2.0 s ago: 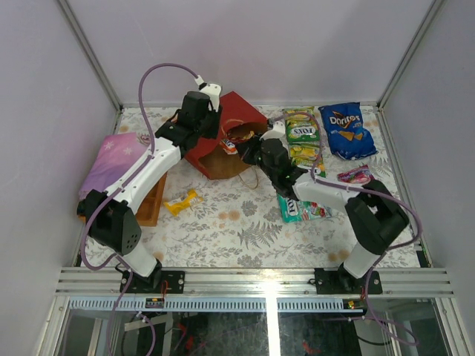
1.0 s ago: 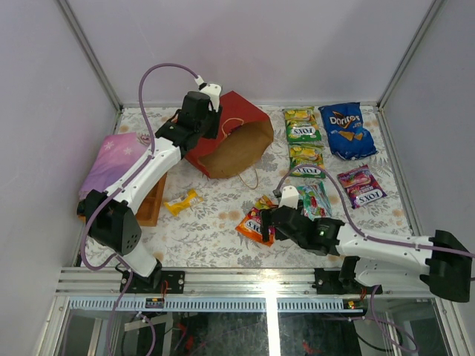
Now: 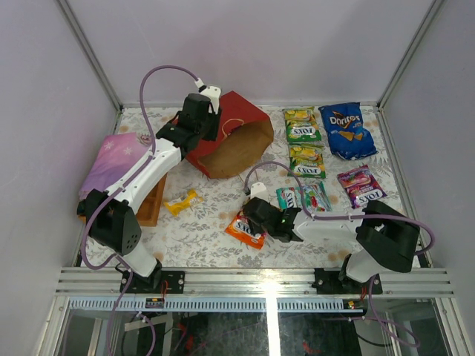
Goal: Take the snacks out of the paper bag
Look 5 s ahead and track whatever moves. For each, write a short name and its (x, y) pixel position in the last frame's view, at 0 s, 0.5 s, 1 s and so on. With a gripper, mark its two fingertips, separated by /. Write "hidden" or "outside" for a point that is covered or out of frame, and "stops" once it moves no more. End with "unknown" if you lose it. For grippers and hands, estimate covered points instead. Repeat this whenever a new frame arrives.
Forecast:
red paper bag: (226, 136) (226, 136) (216, 128) (216, 128) (216, 128) (216, 126) (216, 125) (216, 125) (217, 125) (217, 127) (219, 129)
purple Fox's candy packet: hidden hidden hidden hidden hidden hidden (232, 138) (241, 140) (244, 155) (237, 173) (216, 210)
robot's left gripper: (209, 128)/(216, 129) (207, 127)/(215, 129) (207, 127)/(215, 129) (208, 127)/(216, 129) (198, 125)/(224, 131) (194, 122)/(220, 127) (201, 127)/(226, 135) (225, 131)/(245, 145) (235, 125)/(236, 125) (236, 114)/(236, 114) (238, 106)/(238, 106)
robot's right gripper: (250, 224)/(260, 220) (239, 155)/(260, 158) (219, 148)/(227, 160) (224, 139)/(229, 153) (218, 124)/(223, 138) (216, 125)/(218, 130) (230, 133)/(230, 133) (240, 142)/(240, 142) (246, 151)/(246, 151) (233, 170)/(233, 170) (218, 215)/(228, 213)

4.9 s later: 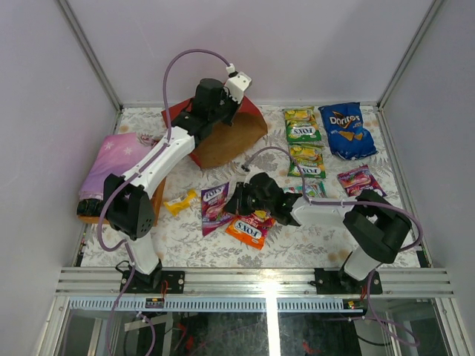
red paper bag: (217, 128) (226, 129) (229, 130) (232, 132) (235, 135) (239, 137) (238, 132) (221, 115) (204, 106) (196, 107) (196, 107)
purple Fox's candy packet: hidden (220, 127) (220, 127) (222, 129) hidden hidden (242, 131) (249, 128) (256, 119) (257, 125) (255, 144)
robot's left gripper: (238, 108)/(238, 108) (242, 94)/(242, 94) (242, 92)/(242, 92) (246, 94)/(246, 94) (253, 102)/(253, 102) (254, 107)/(254, 107) (240, 98)/(240, 98) (201, 65)/(201, 65) (133, 83)/(133, 83) (139, 85)/(141, 83) (120, 82)/(143, 69)
robot's right gripper: (223, 209)/(223, 209) (221, 188)/(241, 183) (223, 151)/(235, 158) (218, 130)/(228, 144) (214, 128)/(225, 142) (218, 131)/(218, 131) (236, 136)/(236, 136) (248, 125)/(248, 125) (264, 112)/(264, 112) (256, 112)/(256, 112) (261, 141)/(261, 141)

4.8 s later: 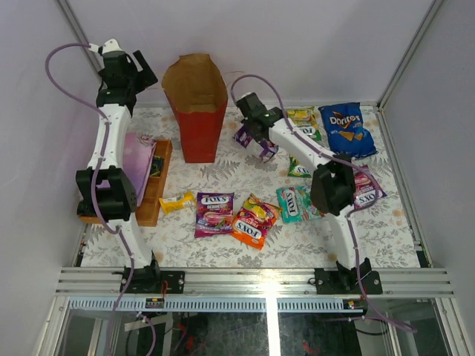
purple Fox's candy packet: (256, 142) (254, 146) (252, 149) hidden hidden (247, 166) (250, 166) (255, 165) stops
robot's left gripper: (127, 86)/(148, 74) (119, 86)/(143, 73) (121, 91)/(145, 78) (117, 95)/(142, 82) (121, 96)/(145, 84) (141, 127)/(163, 116) (150, 131)/(170, 121) (158, 134)/(177, 126) stops
robot's right gripper: (264, 134)/(264, 134) (257, 143)/(257, 143) (279, 128)/(279, 128) (232, 162)/(251, 145) (263, 128)/(277, 125) (246, 175)/(247, 175) (248, 179)/(248, 179) (247, 174)/(247, 175) (255, 139)/(272, 144) (252, 215)/(278, 210) (247, 210)/(272, 213)

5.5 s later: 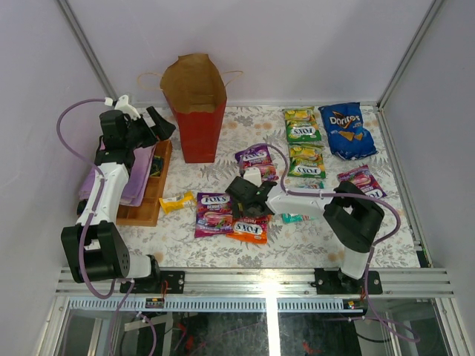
orange Fox's candy packet: (250, 220) (260, 214) stops
yellow M&M's packet: (177, 202) (177, 202) (177, 202) (177, 202) (177, 202) (177, 202) (176, 202) (187, 187) (206, 173) (221, 171) (221, 181)
robot's right gripper: (240, 214)/(264, 210) (247, 213)/(266, 200) (200, 176)/(211, 169) (187, 195)/(196, 191) (183, 198)/(191, 193) (183, 197)/(191, 193) (184, 196)/(184, 196) (193, 186)/(193, 186) (221, 173)/(221, 173) (229, 172)/(229, 172) (224, 190)/(235, 170)

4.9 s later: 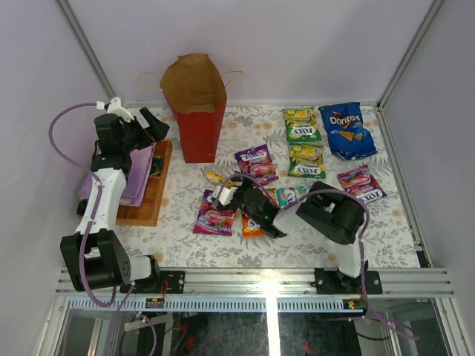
robot's right gripper: (225, 190)/(234, 172) (215, 183)/(225, 165) (212, 184)/(212, 184) (220, 194)/(220, 194) (220, 176)/(220, 176) (214, 178)/(214, 178) (217, 174)/(217, 174) (210, 167)/(210, 167) (214, 177)/(214, 177) (223, 174)/(223, 174) (207, 166)/(207, 166)

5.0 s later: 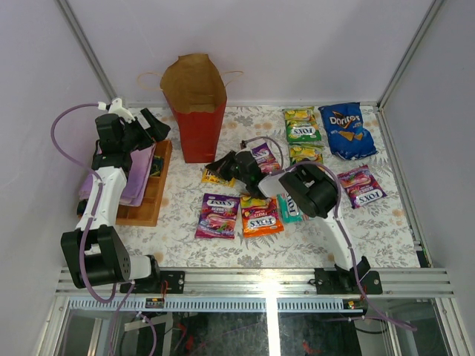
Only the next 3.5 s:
robot's right gripper: (207, 166)/(207, 166) (208, 143)/(226, 144) (251, 171)/(272, 161) (252, 170)/(273, 164) (252, 163)/(274, 168) (255, 149)/(278, 153) (278, 166)/(302, 171) (281, 165)/(306, 169)

